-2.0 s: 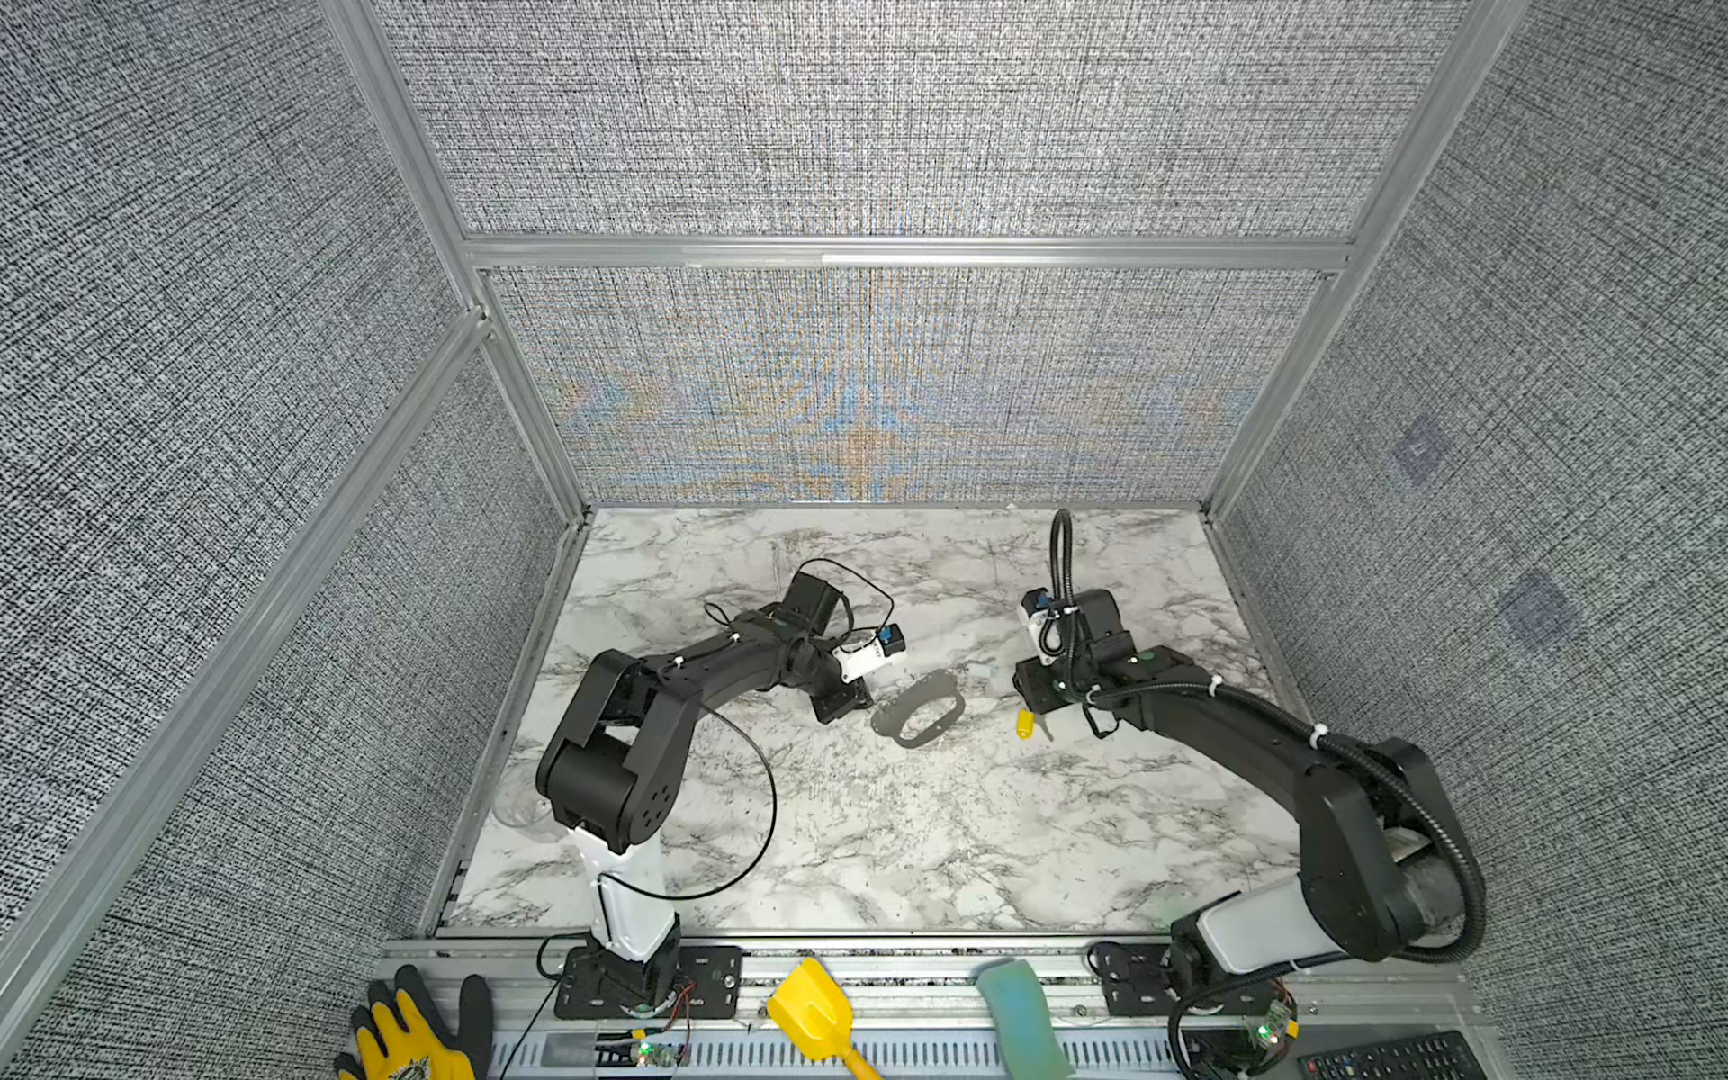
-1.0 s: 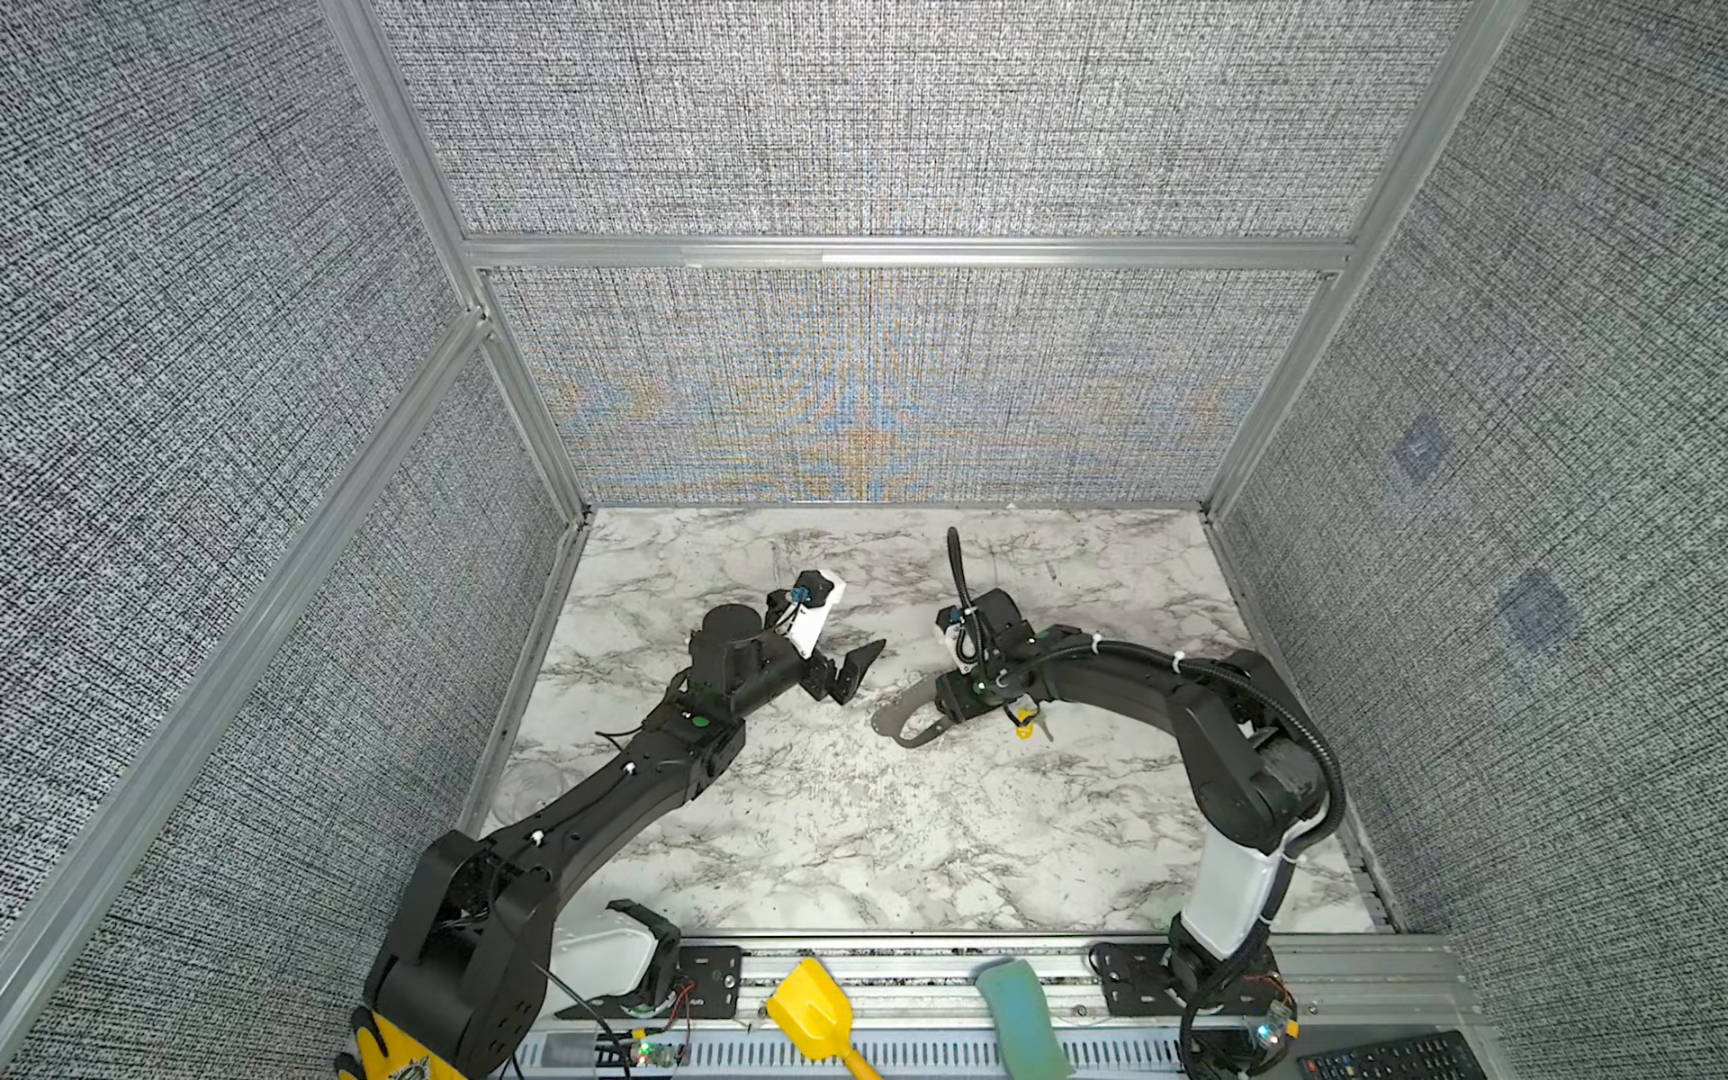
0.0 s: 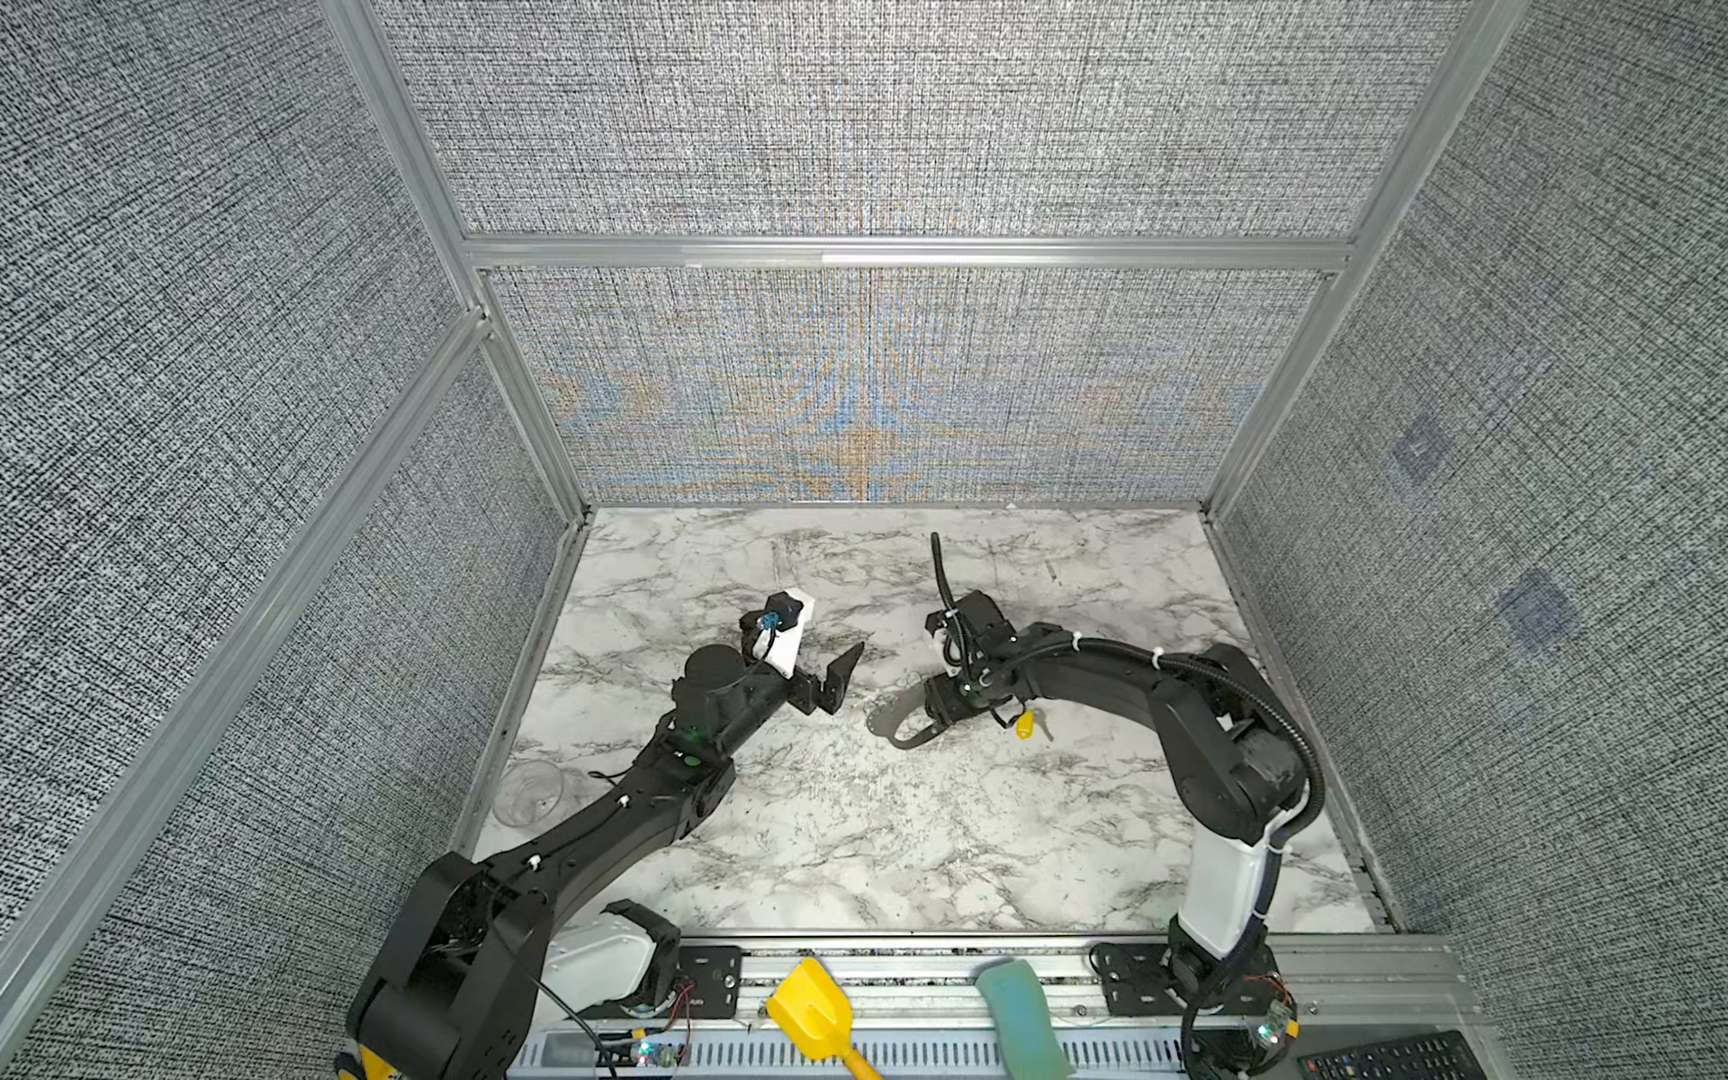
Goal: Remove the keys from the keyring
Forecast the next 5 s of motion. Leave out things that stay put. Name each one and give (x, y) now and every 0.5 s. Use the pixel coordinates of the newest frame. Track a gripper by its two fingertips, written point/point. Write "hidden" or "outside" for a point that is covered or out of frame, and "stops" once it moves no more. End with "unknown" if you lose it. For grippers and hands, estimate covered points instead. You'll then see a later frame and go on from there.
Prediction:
right gripper: (934, 718)/(926, 705) (930, 728)/(920, 712) (945, 709)/(933, 691) (963, 678)/(947, 655) (964, 679)/(948, 654) (969, 690)/(953, 665) (991, 727)/(972, 700) (992, 717)/(970, 695) (980, 712)/(961, 695) stops

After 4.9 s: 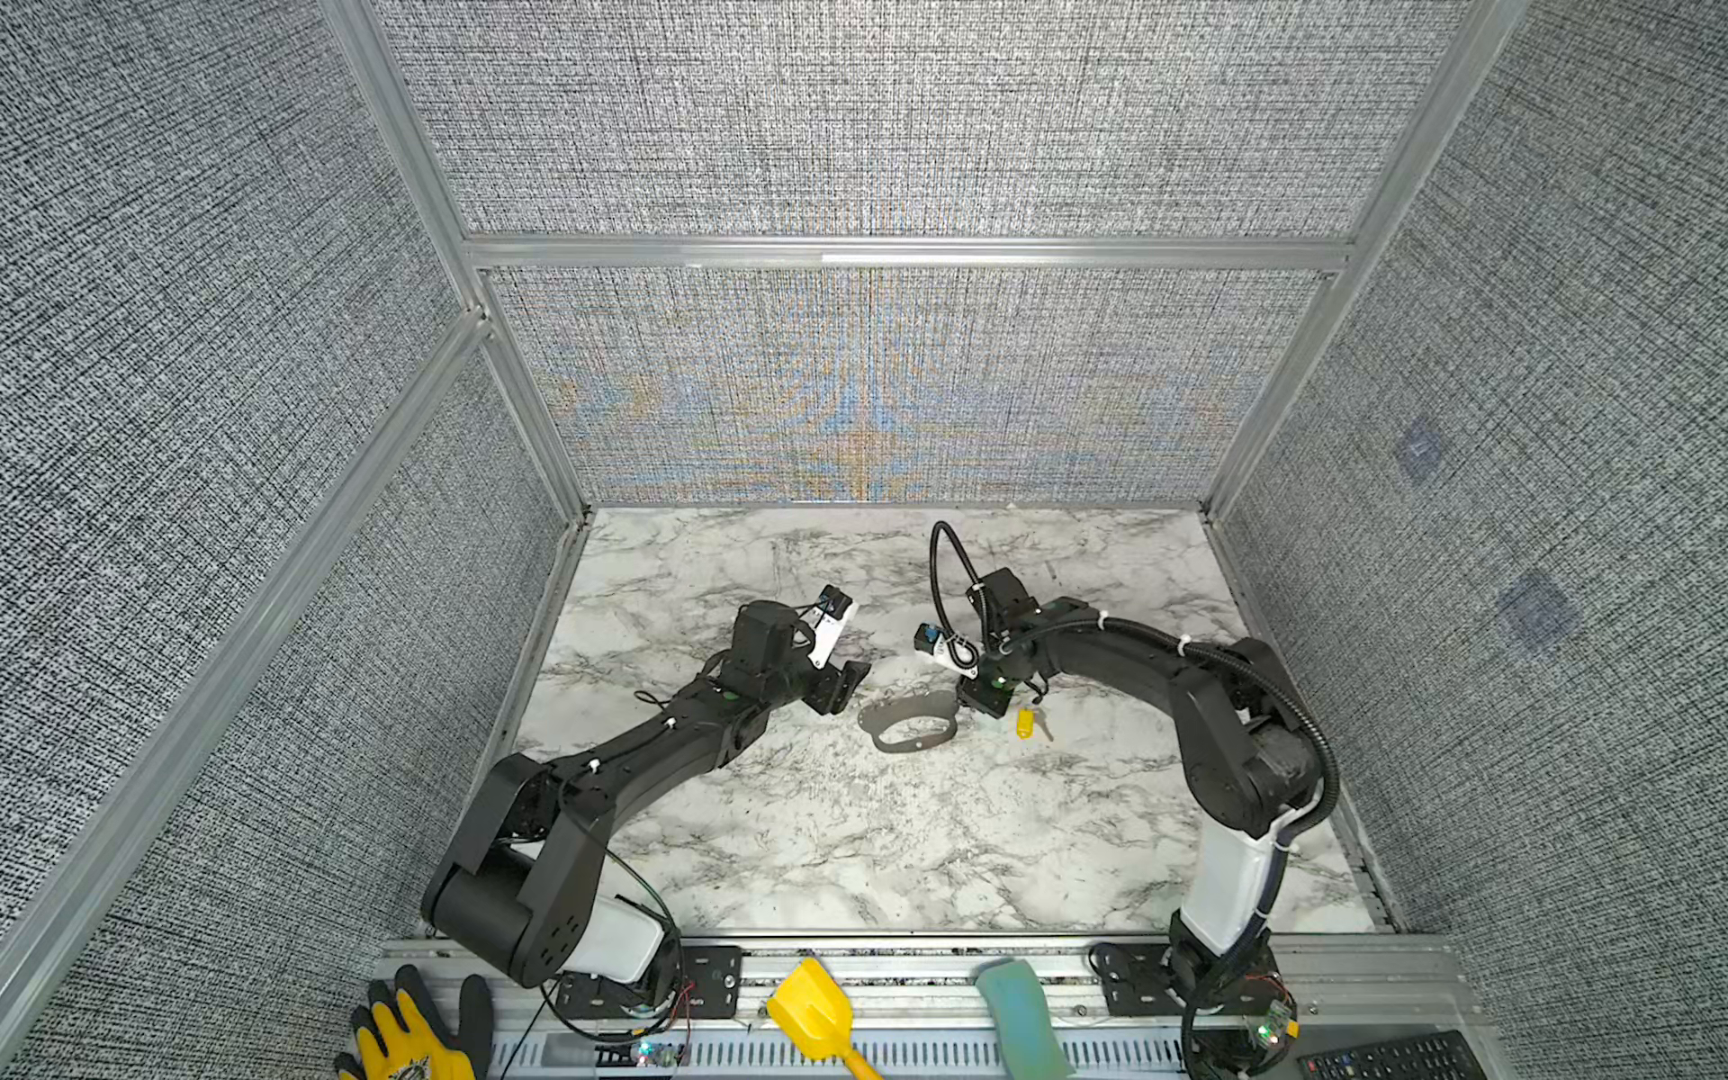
left gripper: (853, 661)/(869, 664) (853, 664)/(869, 667) (851, 667)/(867, 667) (845, 678)/(861, 678) (853, 699)/(867, 697) (874, 707)/(880, 702) (893, 710)/(895, 705) (910, 710)/(910, 705) (917, 705)/(917, 700) (921, 697)/(921, 692) (926, 691)/(926, 686)
right gripper: (972, 707)/(959, 694) (972, 707)/(959, 694) (969, 705)/(956, 691) (959, 707)/(948, 697) (932, 702)/(929, 694) (922, 702)/(919, 694) (918, 705)/(916, 697) (918, 710)/(918, 702) (925, 712)/(924, 698) (939, 718)/(935, 684) (934, 723)/(934, 678)

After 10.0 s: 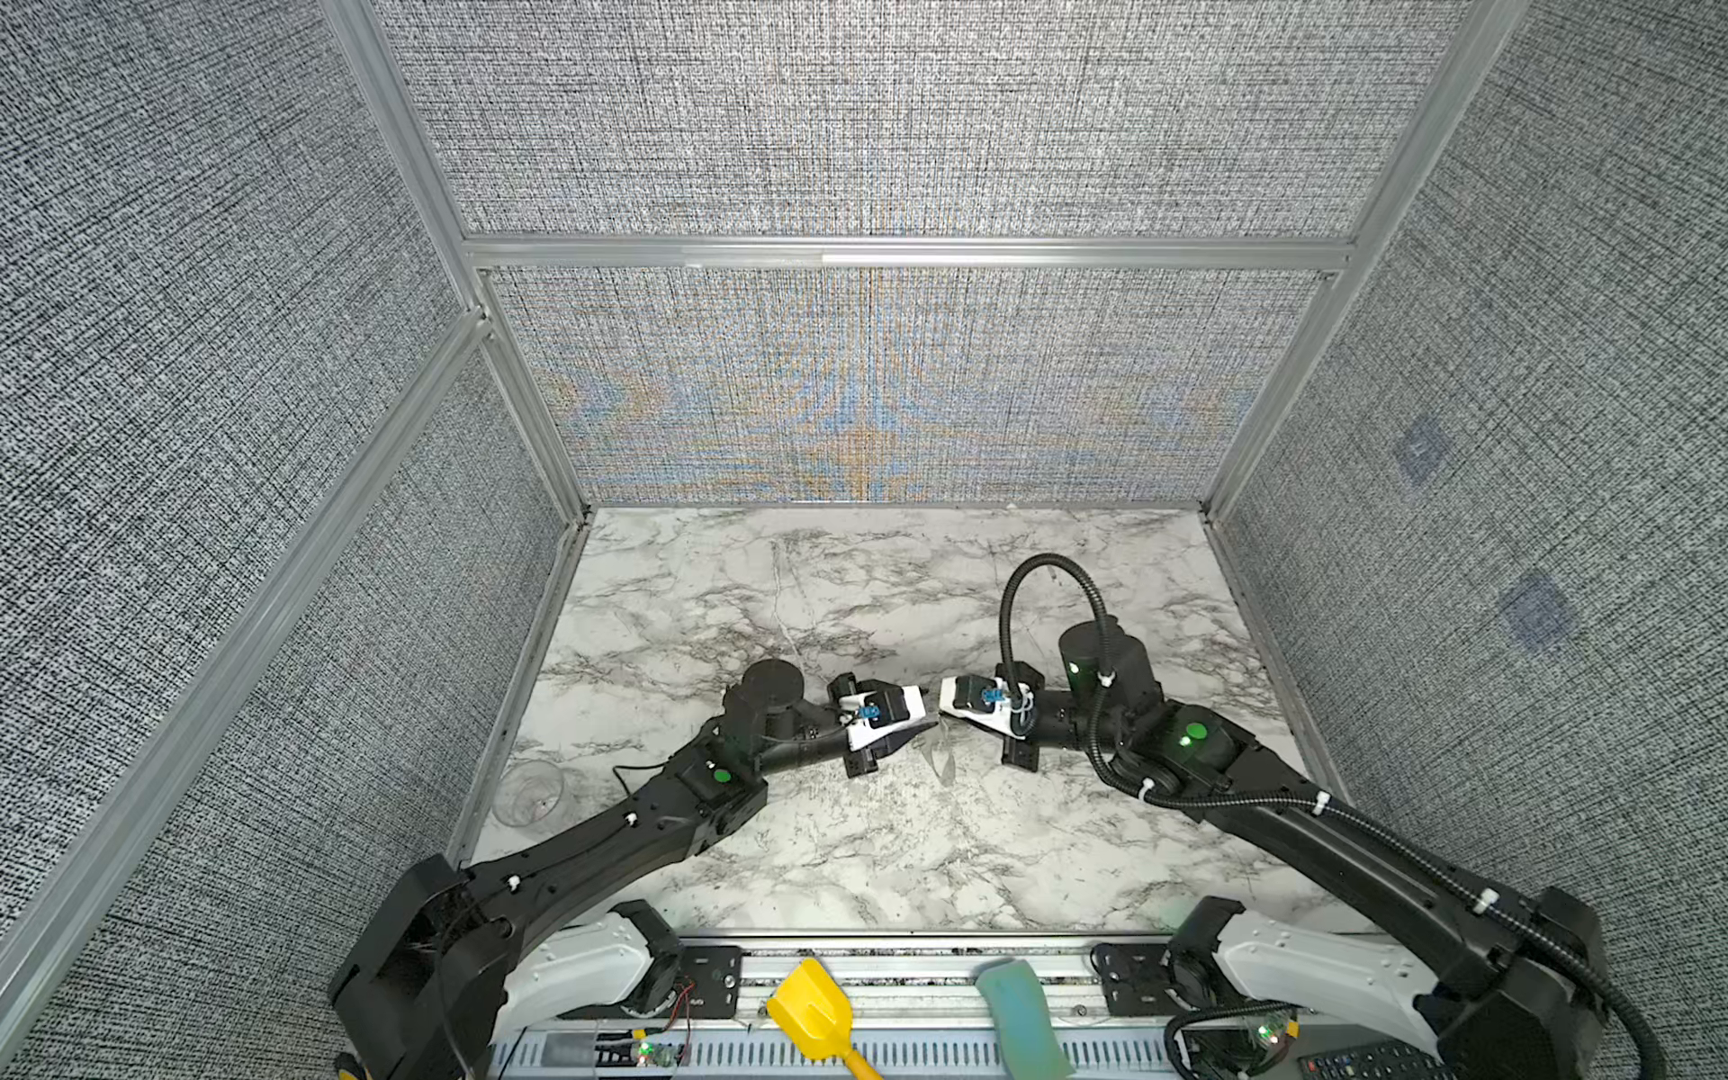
left gripper: (940, 721)/(934, 688) (921, 721)/(913, 686) (939, 707)/(931, 684) (950, 706)/(945, 688) (959, 701)/(954, 686) (947, 694)/(943, 684) stops

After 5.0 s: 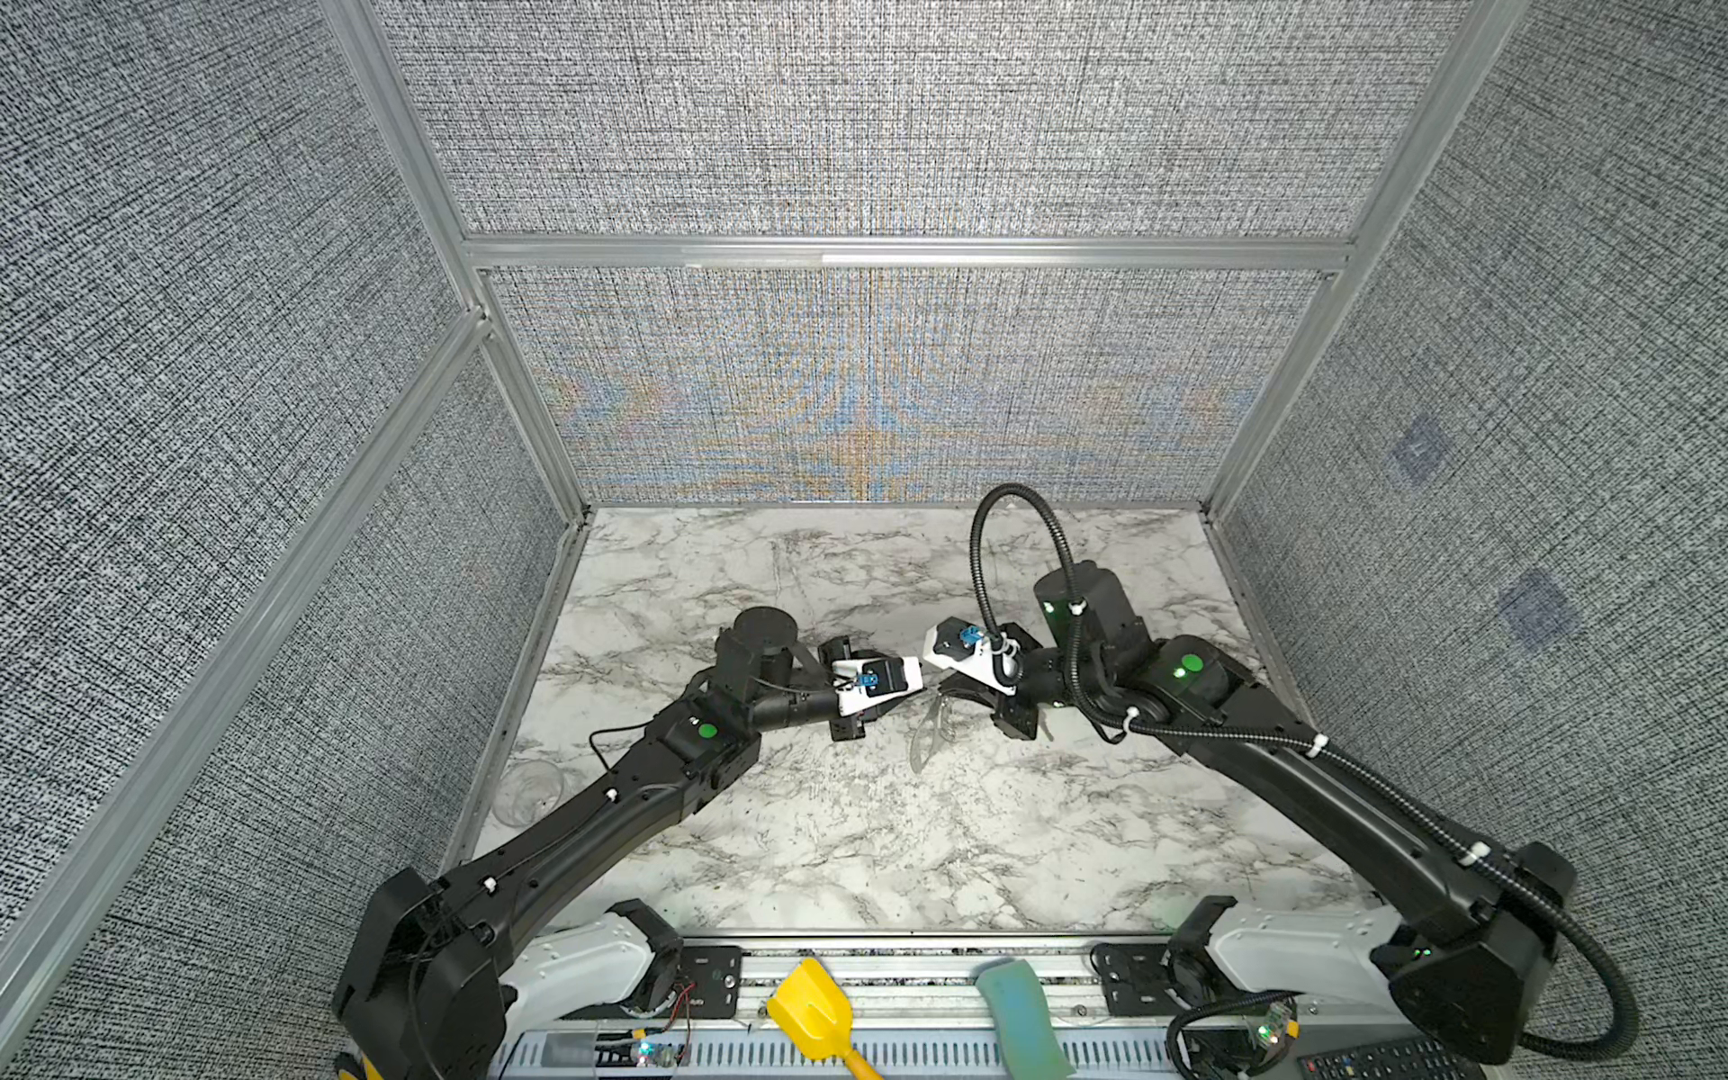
left gripper: (937, 683)/(934, 670) (955, 689)/(953, 675) (961, 690)/(958, 678) (954, 687)/(953, 678) (948, 684)/(948, 678) (946, 683)/(945, 675) (946, 683)/(944, 670) (947, 683)/(943, 665) (966, 686)/(960, 667) stops

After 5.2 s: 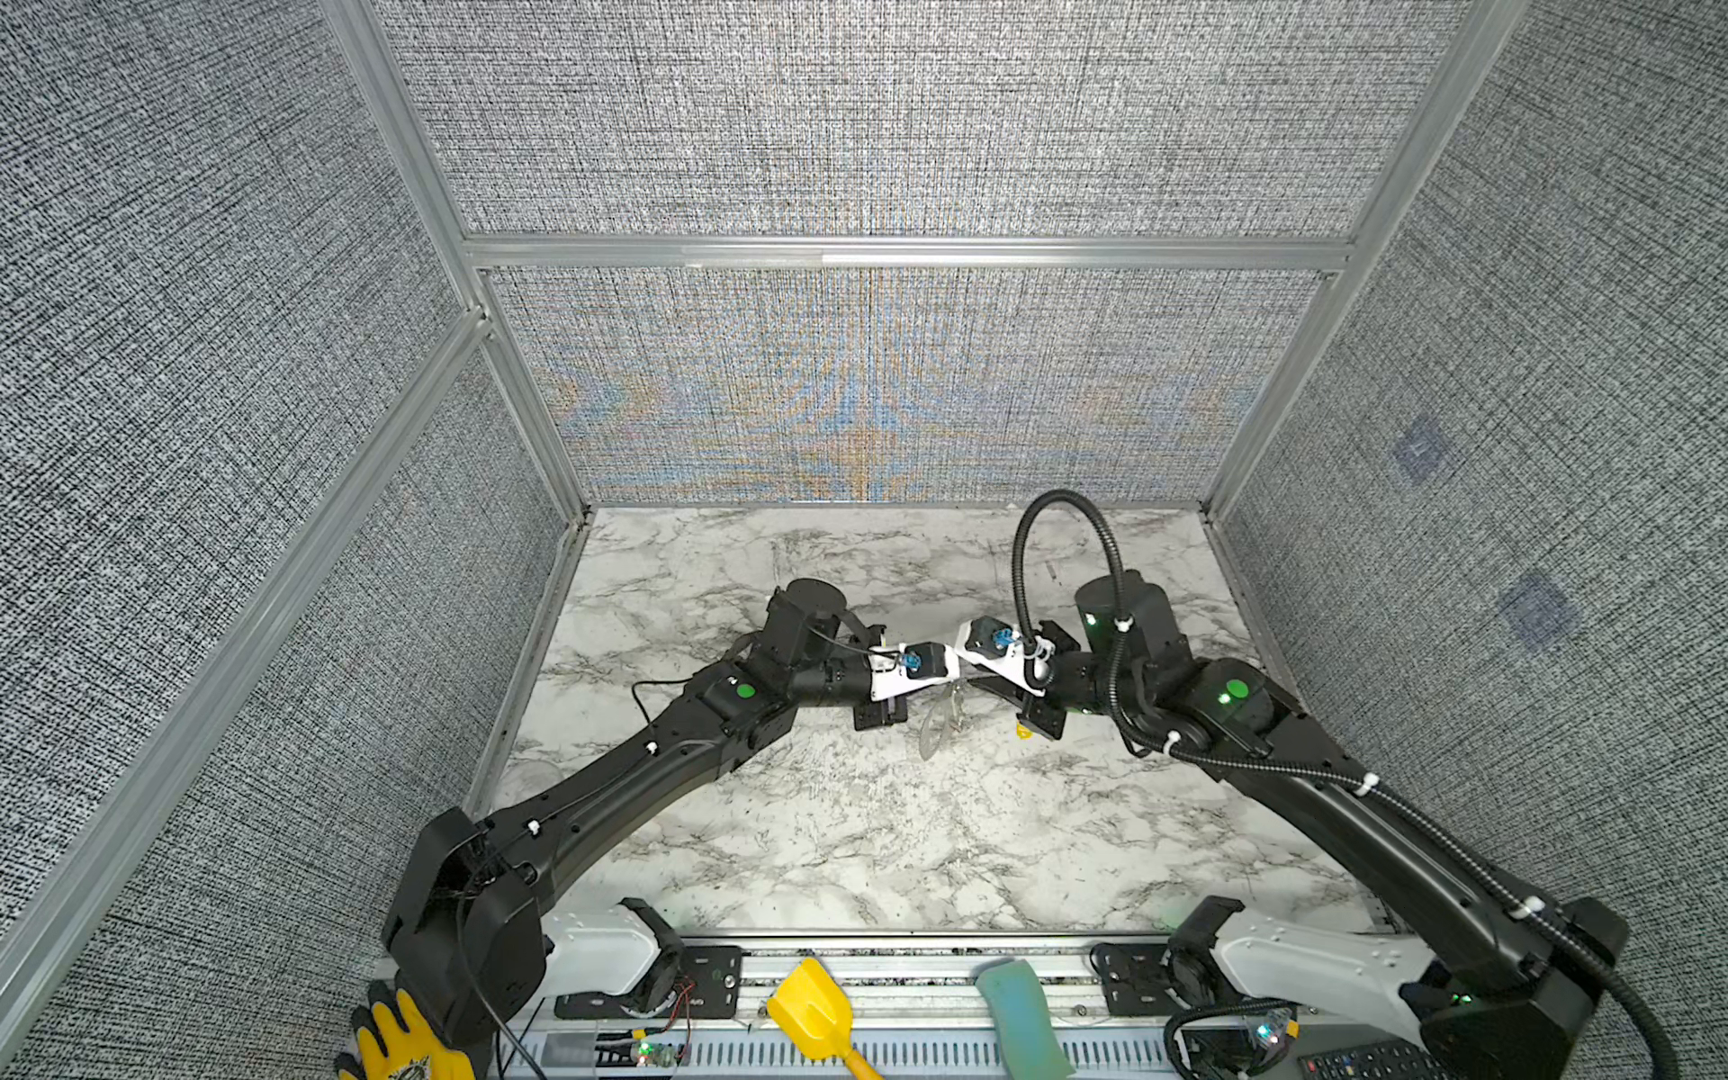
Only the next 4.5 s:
left gripper: (975, 672)/(972, 661) (950, 671)/(948, 666) (949, 671)/(948, 665) (948, 672)/(947, 664) (948, 668)/(943, 651) (948, 664)/(940, 637) (971, 673)/(967, 652) (987, 678)/(985, 661) (982, 671)/(979, 659) (969, 661)/(967, 652)

